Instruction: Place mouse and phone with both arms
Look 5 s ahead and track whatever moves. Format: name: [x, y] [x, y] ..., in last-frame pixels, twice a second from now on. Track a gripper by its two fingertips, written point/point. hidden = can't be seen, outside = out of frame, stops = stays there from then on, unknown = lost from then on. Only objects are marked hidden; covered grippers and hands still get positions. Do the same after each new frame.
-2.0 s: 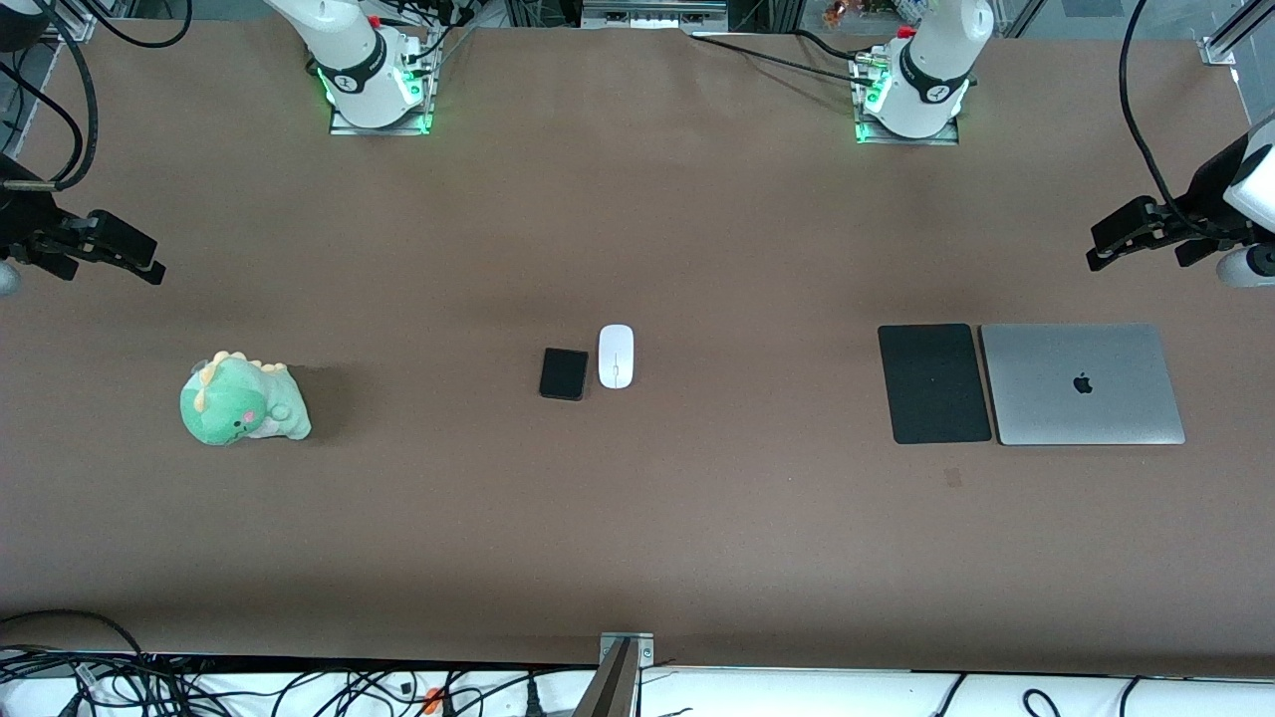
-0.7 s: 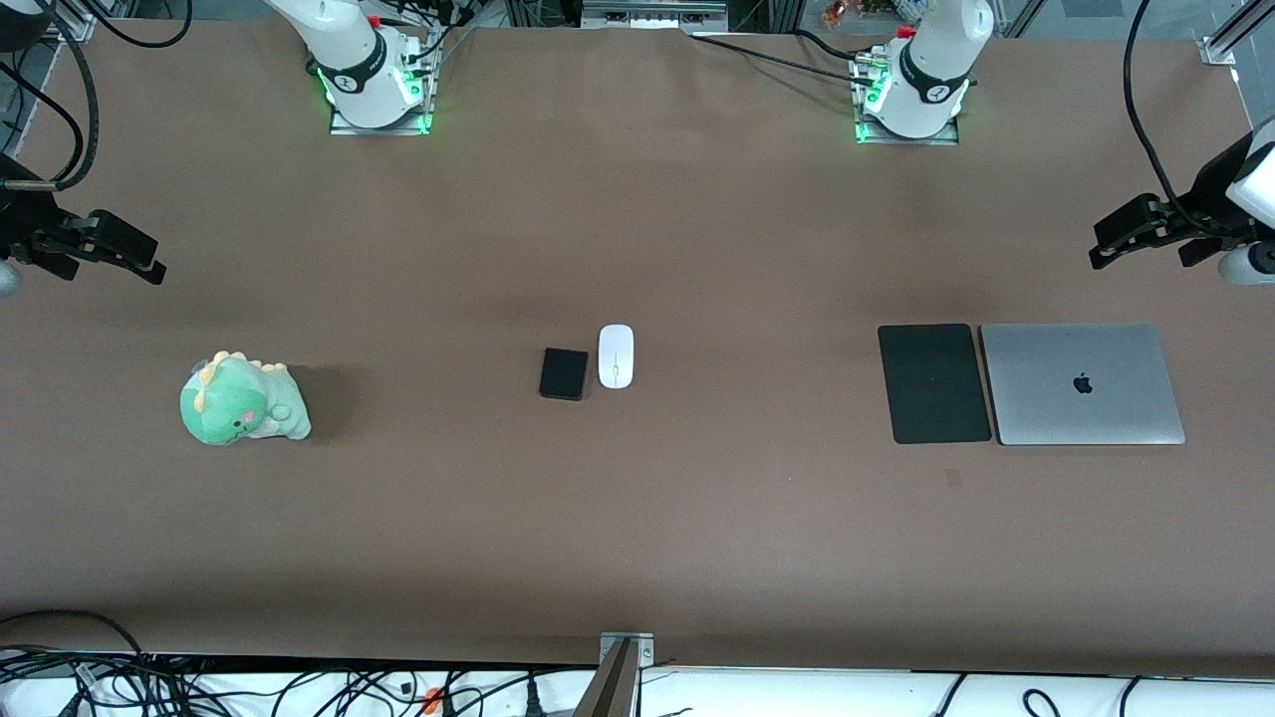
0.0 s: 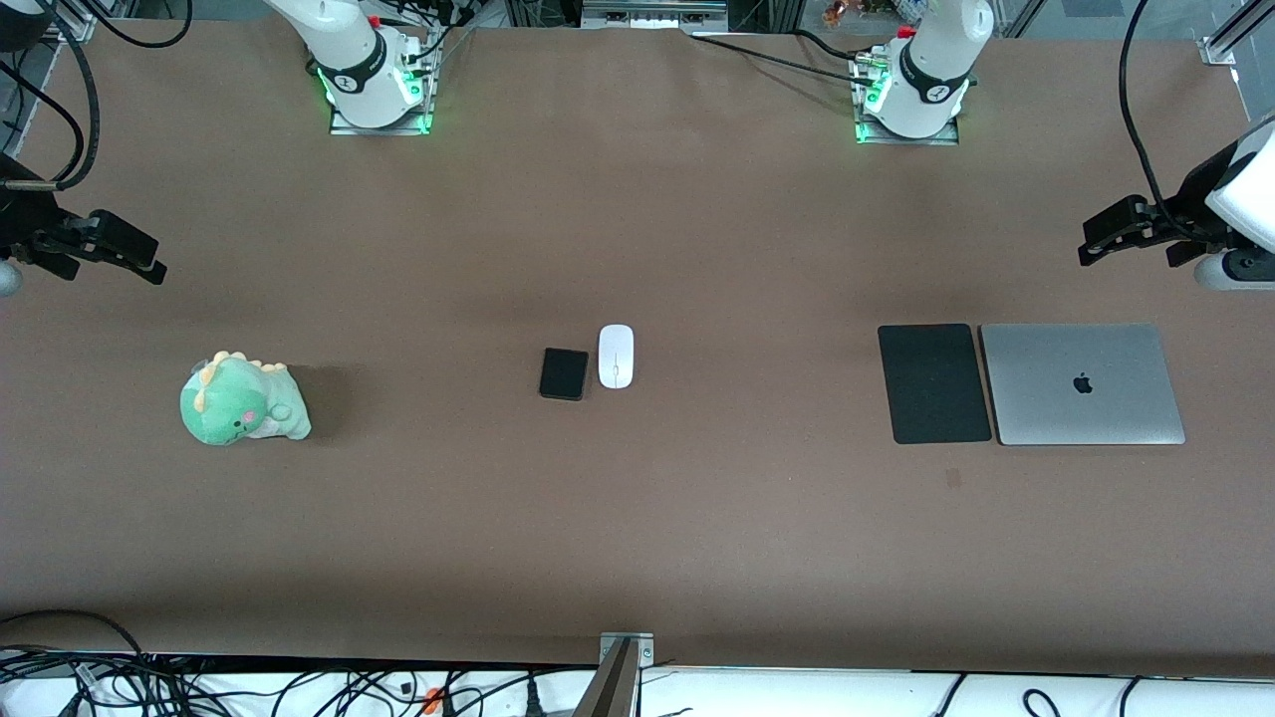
white computer mouse: [616, 356] [616, 356] [616, 356] [616, 356] [616, 356] [616, 356] [616, 356] [616, 356] [616, 356] [619, 360] [649, 388]
robot's left gripper: [1084, 257]/[1165, 257] [1084, 257]/[1165, 257] [1084, 257]/[1165, 257] [1027, 269]/[1098, 273] [850, 309]/[915, 305] [668, 323]/[727, 318] [595, 329]/[647, 323] [579, 335]/[630, 329] [586, 343]/[636, 339] [599, 349]/[634, 349] [633, 380]/[668, 380]
robot's right gripper: [79, 273]/[158, 277] [79, 273]/[159, 277] [83, 271]/[162, 275] [85, 269]/[164, 273] [85, 269]/[165, 273] [89, 269]/[168, 273] [111, 276]/[189, 278] stops

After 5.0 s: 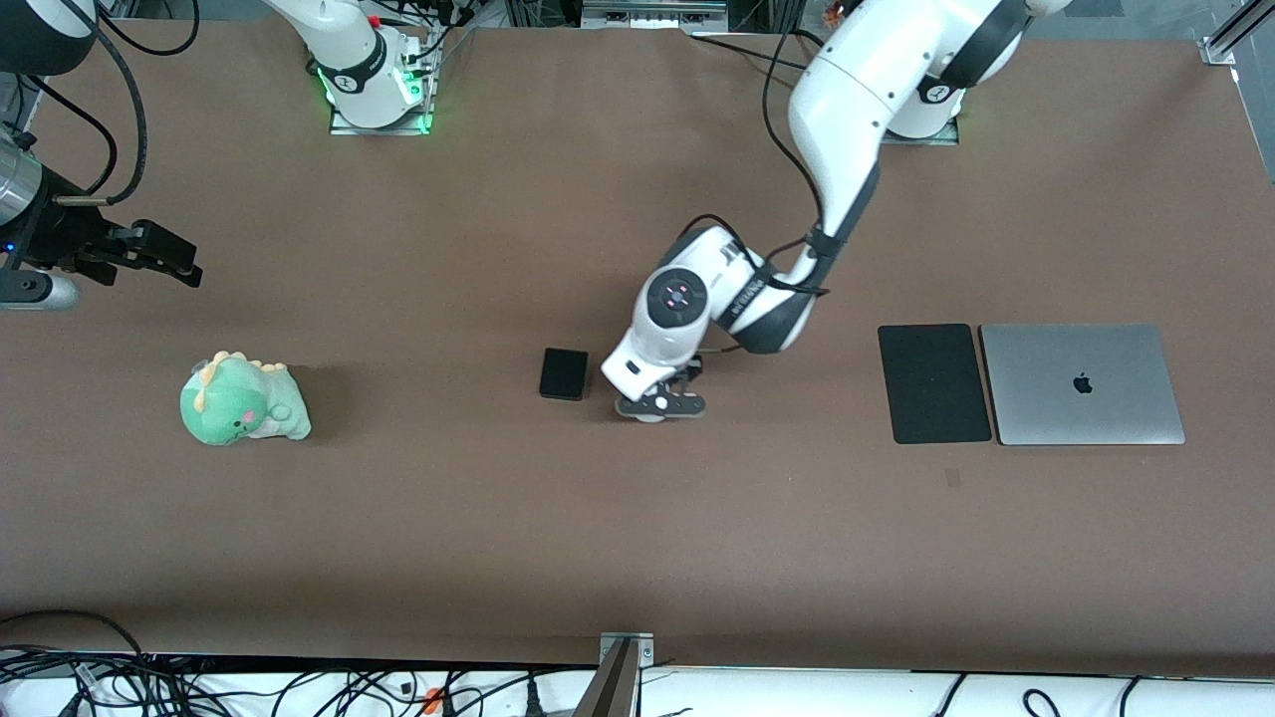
white computer mouse: [649, 388] hidden [901, 380] [943, 384] stops
small black phone: [564, 372] [564, 372] [564, 372] [564, 372] [564, 372] [564, 372] [564, 372] [564, 372] [564, 372] [530, 381] [467, 396]
robot's left gripper: [633, 380]/[668, 380] [729, 384]/[766, 383] [866, 370]/[902, 374] [929, 375]/[964, 380] [927, 374]/[967, 380] [942, 382]/[999, 390] [1015, 326]/[1089, 333] [1048, 273]/[1135, 282] [1052, 257]/[1138, 264] [1059, 244]/[1145, 250] [1063, 247]/[1149, 252]
robot's right gripper: [117, 278]/[195, 280] [149, 284]/[225, 283] [287, 318]/[355, 322] [418, 368]/[479, 376] [493, 390]/[549, 397] [519, 390]/[572, 396] [533, 388]/[584, 393] [535, 384]/[585, 389] [539, 385]/[581, 389] [507, 396]/[550, 400] [416, 430]/[462, 430]

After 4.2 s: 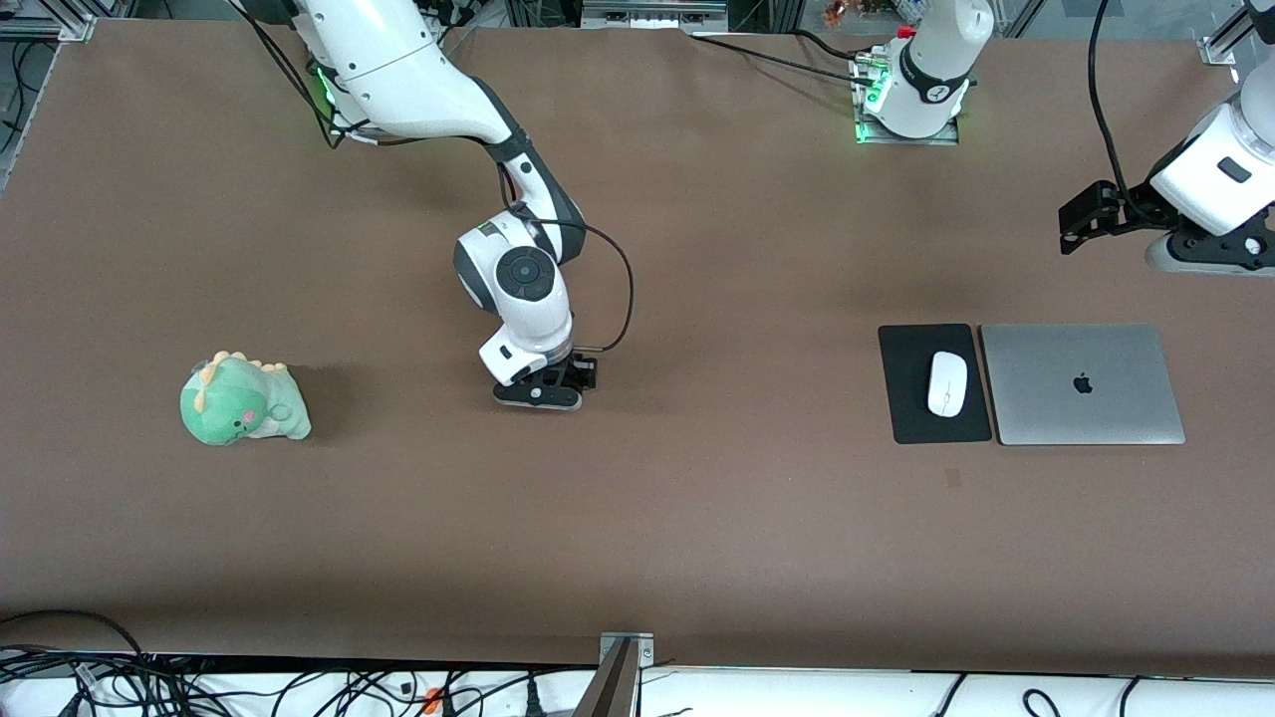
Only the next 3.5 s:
small black phone: [564, 372] [501, 388] [438, 404] [375, 419] stops
robot's right gripper: [534, 386]/[576, 391] [468, 414]/[513, 415] [389, 436]/[434, 437] [346, 435]/[389, 434] [339, 434]/[391, 433] [327, 431]/[381, 431] [266, 418]/[326, 417] [171, 319]/[237, 318]

